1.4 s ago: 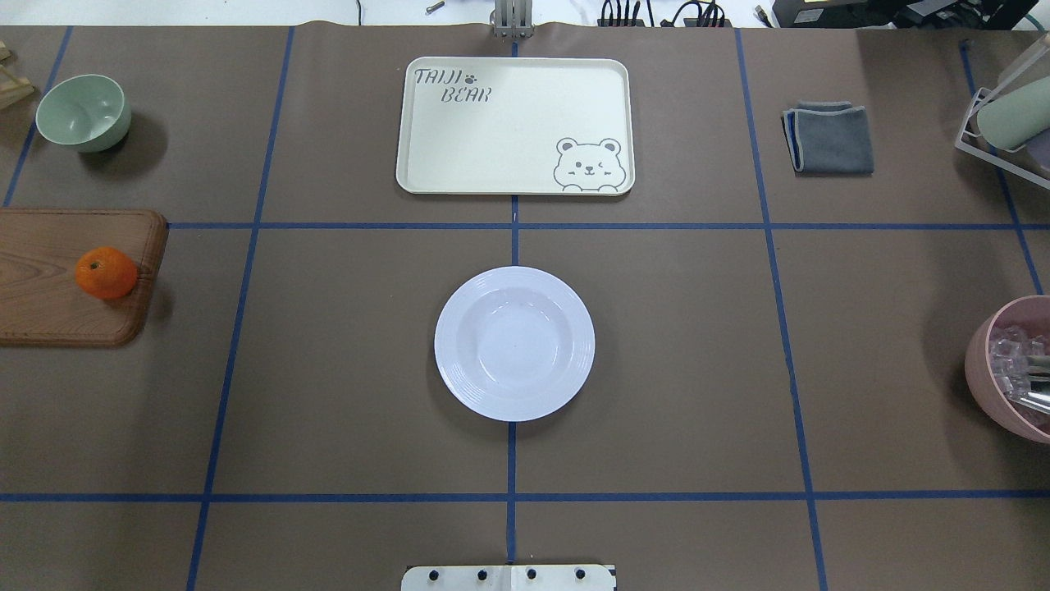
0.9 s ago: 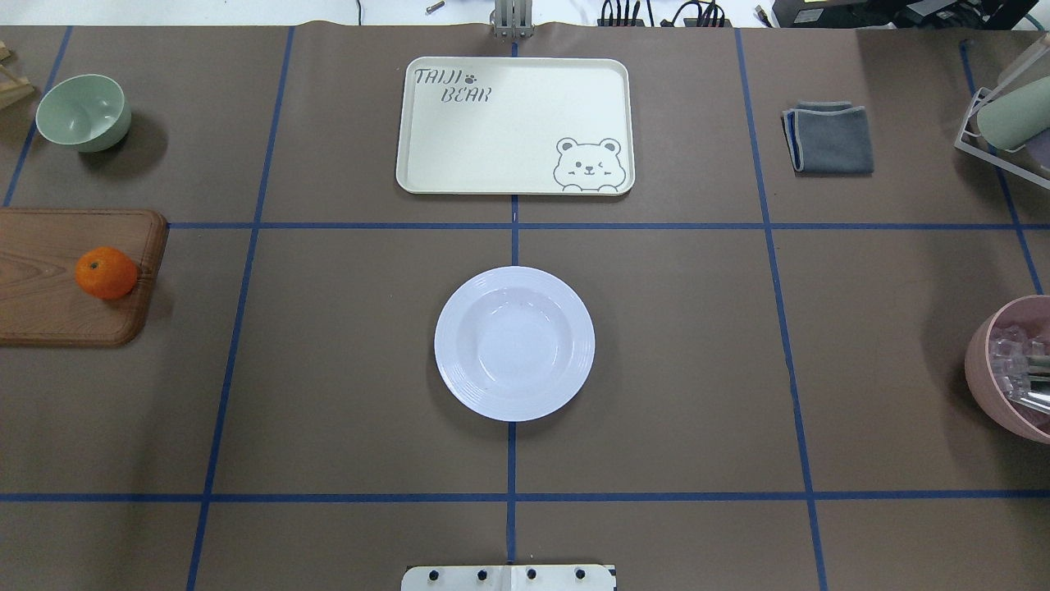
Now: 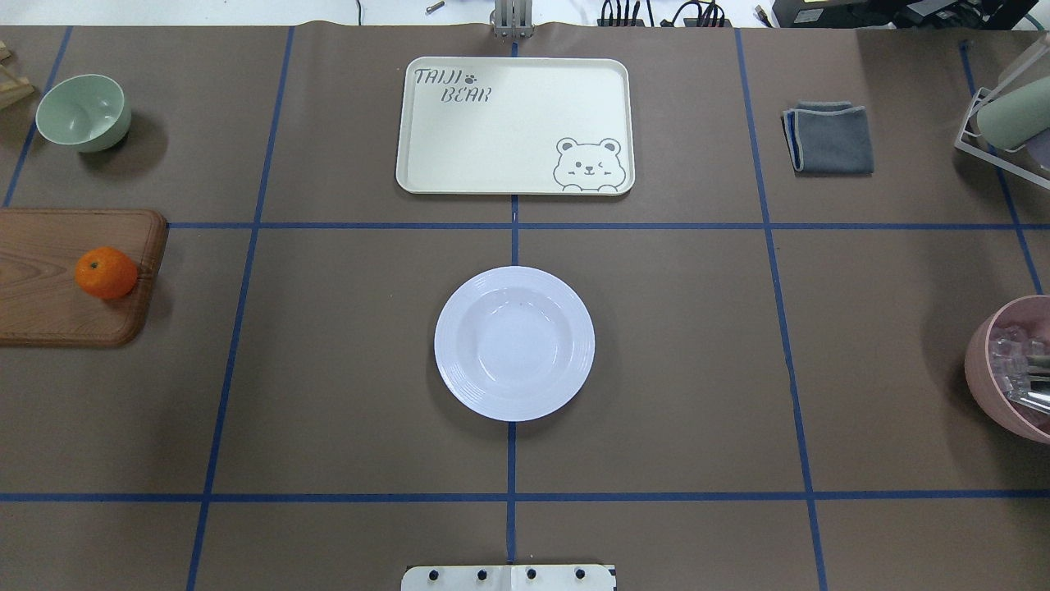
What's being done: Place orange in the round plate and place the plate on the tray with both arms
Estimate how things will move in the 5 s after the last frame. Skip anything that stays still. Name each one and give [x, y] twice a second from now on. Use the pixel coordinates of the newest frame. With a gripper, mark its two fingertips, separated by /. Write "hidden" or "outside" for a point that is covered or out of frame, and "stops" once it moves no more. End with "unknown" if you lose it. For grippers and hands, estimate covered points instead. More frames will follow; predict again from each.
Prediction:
orange: [107, 273] [107, 273] [107, 273] [107, 273] [107, 273] [118, 271] [188, 238] [300, 210] hidden hidden hidden
robot's left gripper: outside outside [12, 202]/[66, 218] [64, 246]/[117, 262] [81, 267]/[133, 284] [101, 271]/[142, 285] [168, 231]/[207, 241] [310, 224]/[356, 224] [442, 287]/[493, 283] [500, 333]/[550, 329] [495, 342]/[544, 339]
robot's right gripper: outside outside [1020, 163]/outside [1010, 166]/outside [1008, 168]/outside [1006, 169]/outside [998, 168]/outside [930, 169]/[991, 161] [845, 181]/[902, 171] [765, 205]/[825, 199] [747, 215]/[806, 210]

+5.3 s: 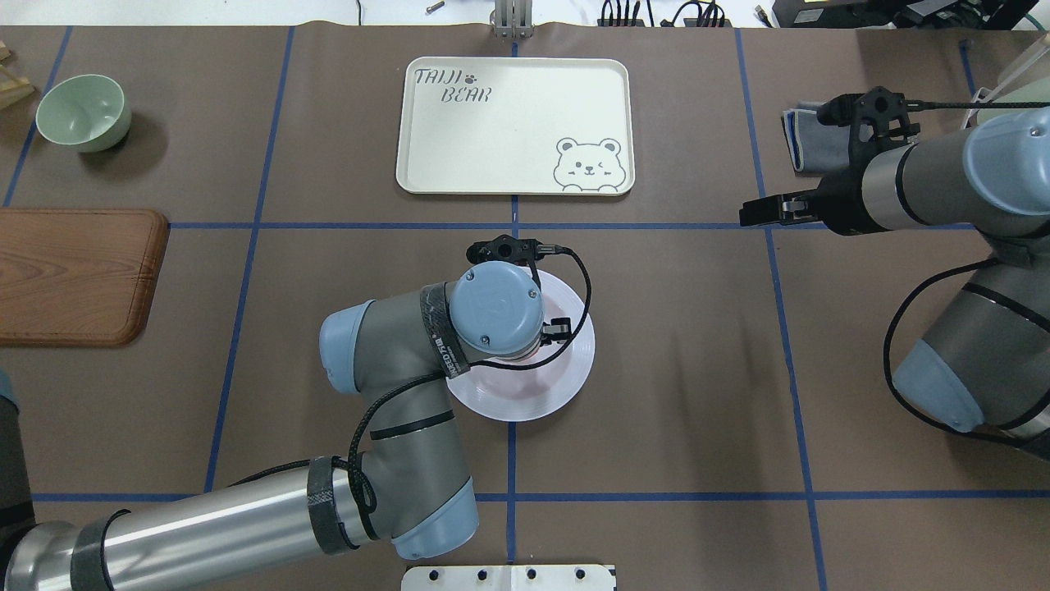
robot's left gripper: [496, 342]/[544, 340] [496, 329]/[559, 328] [384, 218]/[448, 229] [143, 76]/[207, 105] outside outside outside stops
robot's right gripper: [742, 218]/[801, 212] [729, 229]/[788, 226] [708, 249]/[766, 259] [685, 268]/[739, 292] [663, 273]/[716, 303] [652, 279]/[702, 317] [603, 339]/[645, 379] [556, 358]/[596, 398] [560, 367]/[592, 397] [562, 365]/[587, 388] [559, 364]/[577, 381]

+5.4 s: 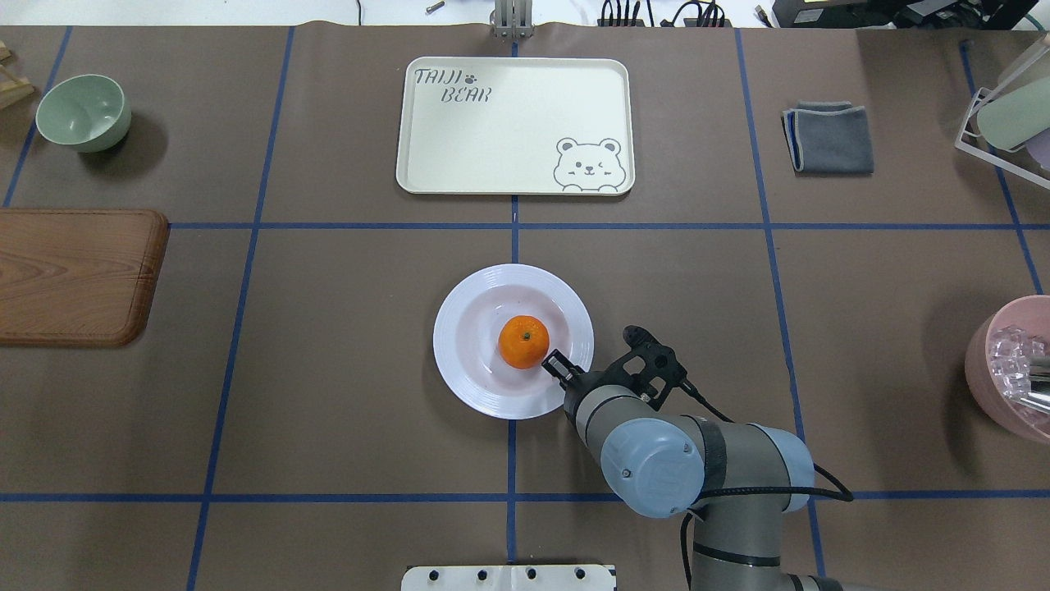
orange: [523, 341] [521, 332] [519, 323] [513, 312] [489, 294] [486, 287] [482, 281] [493, 232] [512, 144] [495, 84] [500, 72]
white round plate: [514, 340] [512, 332] [510, 324] [509, 316] [510, 312] [505, 306] [500, 300] [511, 254] [527, 163] [506, 100] [509, 85]
robot's right gripper: [560, 365]/[577, 380] [559, 363]/[574, 377] [556, 348]/[566, 358] [558, 329]/[561, 333] [559, 321]/[561, 324] [558, 318]/[559, 321] [551, 307]/[553, 310] [565, 263]/[566, 266] [573, 173]/[574, 177] [541, 101]/[542, 105] [538, 92]/[539, 96]

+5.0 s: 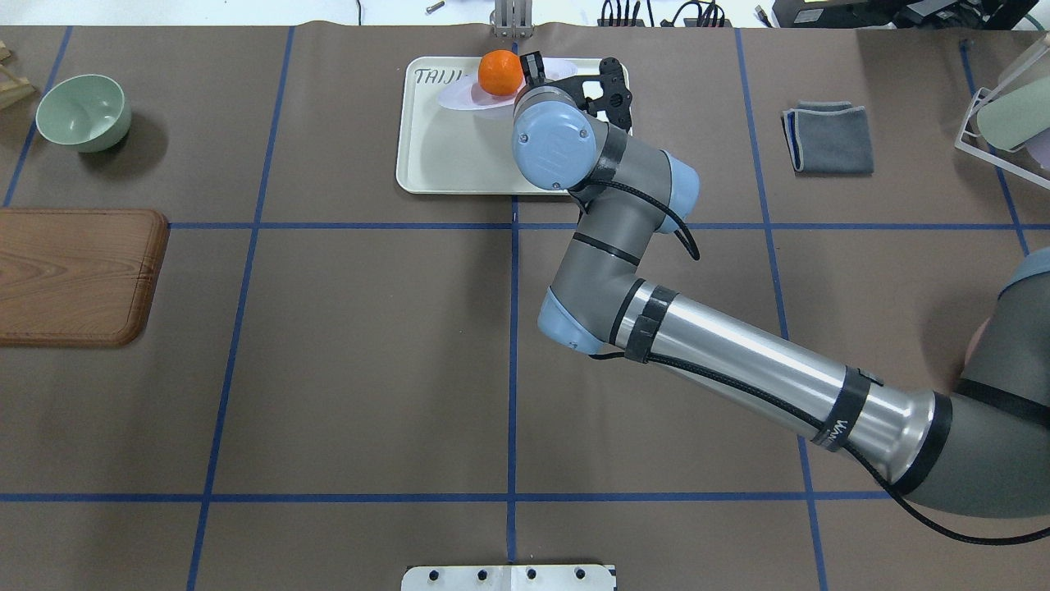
orange: [500, 72] [492, 75] [509, 107] [509, 117] stops
white round plate: [509, 85] [504, 90] [509, 111] stops
robot's right gripper: [538, 92]/[539, 96] [535, 80]/[541, 104] [537, 76]/[567, 131] [592, 104]/[645, 141] [754, 85]/[820, 95] [998, 109]/outside outside outside outside outside outside

